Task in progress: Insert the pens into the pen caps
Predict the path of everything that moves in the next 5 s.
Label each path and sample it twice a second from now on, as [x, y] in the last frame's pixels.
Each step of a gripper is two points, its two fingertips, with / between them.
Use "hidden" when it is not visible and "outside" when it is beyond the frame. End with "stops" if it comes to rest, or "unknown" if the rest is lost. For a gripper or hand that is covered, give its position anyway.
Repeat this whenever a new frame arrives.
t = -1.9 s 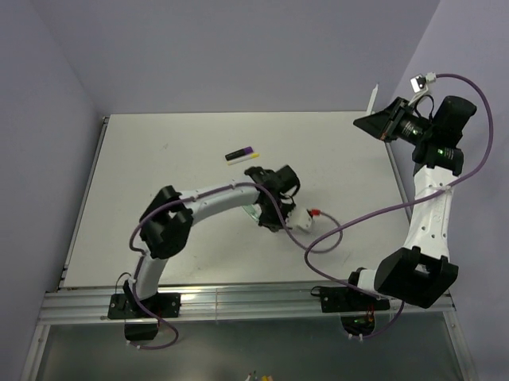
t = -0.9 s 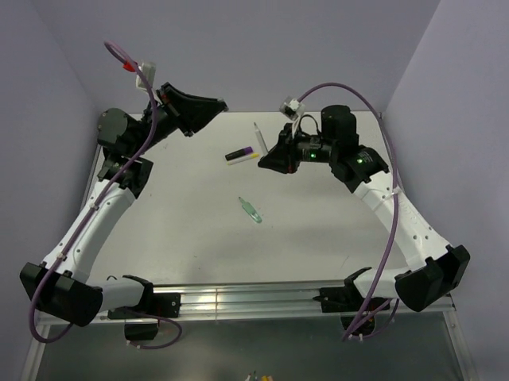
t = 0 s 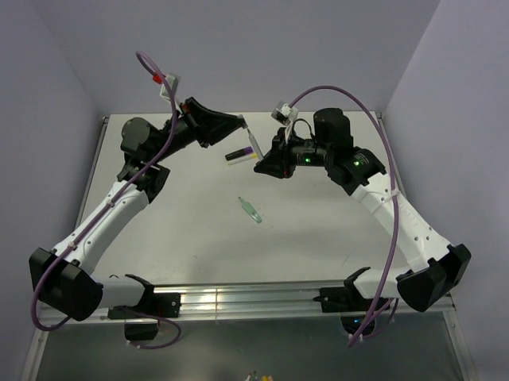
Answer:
grey pen cap: [243, 121] [245, 124] [248, 127] [249, 130] [246, 126] [241, 129] stops
robot's left gripper: [242, 118]/[243, 119] [244, 119]/[244, 119] [248, 125]/[248, 126] [250, 127]/[251, 128] [245, 122]/[246, 127] [237, 102]/[239, 109] [246, 108]/[247, 113] [249, 115]/[248, 116] [249, 116]/[249, 117] [248, 113]/[248, 113] [248, 118]/[248, 119]
robot's right gripper: [254, 168]/[256, 166] [255, 169]/[257, 167] [256, 168]/[257, 166] [256, 169]/[257, 167] [252, 166]/[253, 164] [247, 171]/[247, 169] [246, 171]/[246, 169] [246, 174]/[246, 172] [245, 174]/[245, 172] [245, 169]/[246, 168] [245, 177]/[245, 176]

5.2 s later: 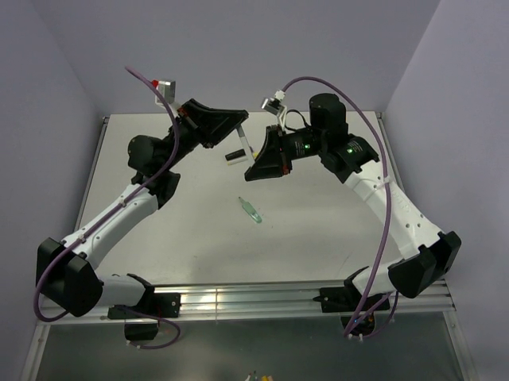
white pen: [247, 146] [247, 143] [245, 140] [245, 138] [244, 139] [244, 131] [251, 114] [247, 118] [251, 121] [248, 144] hidden
grey pen cap: [239, 130] [240, 127] [238, 125] [239, 123] [238, 124] [239, 113] [249, 95] [245, 98] [251, 96] [258, 133] hidden
robot's left gripper: [248, 115]/[248, 116] [248, 112]/[248, 113] [245, 111]/[245, 112] [246, 109]/[247, 109] [245, 110]/[245, 110] [244, 112]/[245, 113] [242, 119]/[243, 122] [249, 118]/[249, 120] [252, 116]/[253, 117] [248, 142]/[249, 144] [241, 163]/[242, 166]
robot's right gripper: [244, 174]/[244, 173] [247, 168]/[248, 167] [244, 169]/[244, 168] [242, 164]/[243, 164] [242, 167]/[242, 167] [239, 158]/[239, 156] [241, 140]/[242, 139] [237, 144]/[237, 143] [241, 150]/[243, 143] [292, 149]/[303, 143] [299, 153]/[312, 148]

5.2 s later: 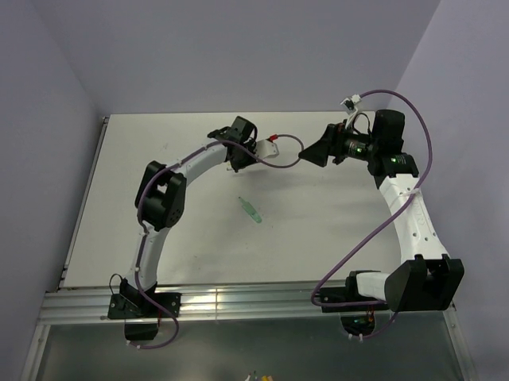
green highlighter: [251, 210] [251, 210] [251, 210] [251, 210] [251, 210] [251, 210] [251, 210] [252, 212] [259, 201] [264, 195] [257, 213]
robot's left gripper: [243, 165]/[243, 167] [244, 167]/[244, 169] [245, 161]/[246, 165] [243, 159]/[245, 170] [244, 169]/[242, 182] [253, 199]/[245, 211] [253, 206]/[246, 215] [250, 212]/[246, 217] [267, 182]/[264, 188] [265, 195]/[261, 200] [257, 212]/[252, 218]
robot's right gripper: [299, 153]/[312, 148] [299, 153]/[312, 148] [299, 153]/[312, 148] [301, 152]/[314, 147] [305, 155]/[318, 151] [312, 161]/[326, 158] [318, 162]/[334, 160] [322, 148]/[338, 144] [326, 115]/[340, 102] [299, 158]/[298, 141] [279, 204]/[272, 179]

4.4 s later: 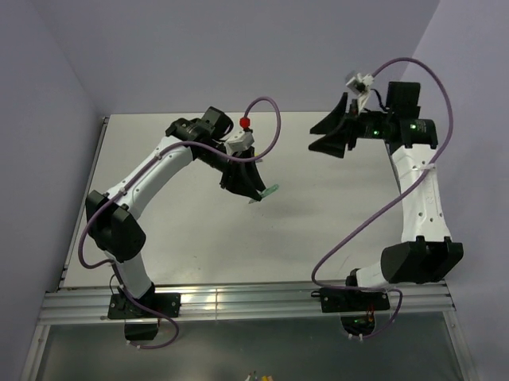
green highlighter: [265, 193] [258, 211] [257, 219] [259, 222] [260, 223] [261, 223] [262, 219] [262, 205] [262, 185] [257, 185] [255, 185]
robot's left gripper: [265, 192]/[262, 198] [257, 210]/[253, 216] [259, 219]/[254, 224] [260, 221]/[255, 227] [261, 222]/[257, 227] [262, 222]/[257, 227] [263, 204]/[246, 224] [225, 162]/[220, 181] [203, 144]/[215, 163] [248, 185]/[251, 198] [250, 206]/[250, 217]
robot's right gripper: [308, 146]/[309, 131] [281, 199]/[276, 174] [271, 217]/[265, 202] [271, 224]/[265, 210] [269, 225]/[264, 214] [268, 224]/[265, 217] [267, 219]/[266, 215] [269, 204]/[269, 200] [266, 180]/[267, 177] [264, 180]/[265, 177] [263, 177]/[264, 174]

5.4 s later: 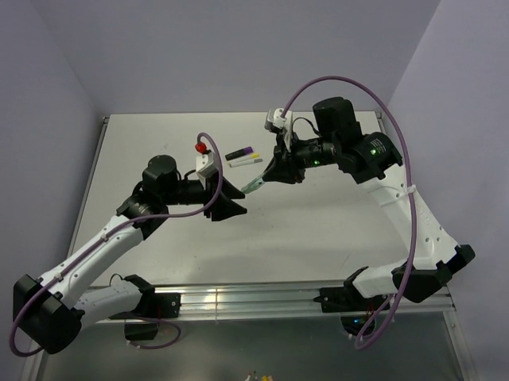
green highlighter: [254, 185] [253, 187] [252, 187] [252, 187] [251, 188] [250, 189] [249, 189] [247, 190] [247, 190] [243, 167] hidden
robot's left gripper: [243, 195]/[246, 208] [243, 195]/[244, 206] [245, 195]/[245, 199] [246, 193]/[247, 197] [247, 193]/[248, 196] [247, 194]/[247, 198] [248, 197]/[248, 200] [248, 197]/[248, 200] [246, 194]/[246, 197] [238, 171]/[240, 174] [237, 176]/[238, 179]
robot's right gripper: [263, 177]/[264, 174] [262, 179]/[262, 175] [261, 179]/[262, 176] [261, 180]/[261, 177] [258, 184]/[258, 181] [255, 185]/[255, 182] [249, 188]/[249, 185] [243, 188]/[243, 185] [246, 182]/[247, 177] [269, 173]/[275, 158] [284, 161]/[293, 148]

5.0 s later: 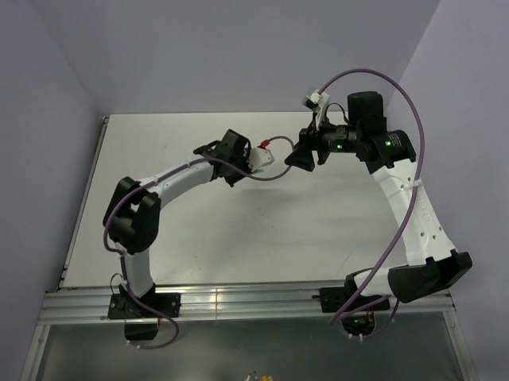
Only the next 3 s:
robot's left gripper: [237, 176]/[238, 179] [232, 175]/[234, 178] [234, 168]/[235, 171] [237, 171]/[238, 178] [236, 175]/[240, 191] [204, 138]/[225, 156] [159, 173]/[183, 177]
robot's right gripper: [284, 161]/[293, 148] [286, 159]/[295, 146] [286, 158]/[296, 146] [288, 158]/[298, 145] [289, 158]/[301, 143] [300, 154]/[316, 141] [318, 186]/[337, 183]

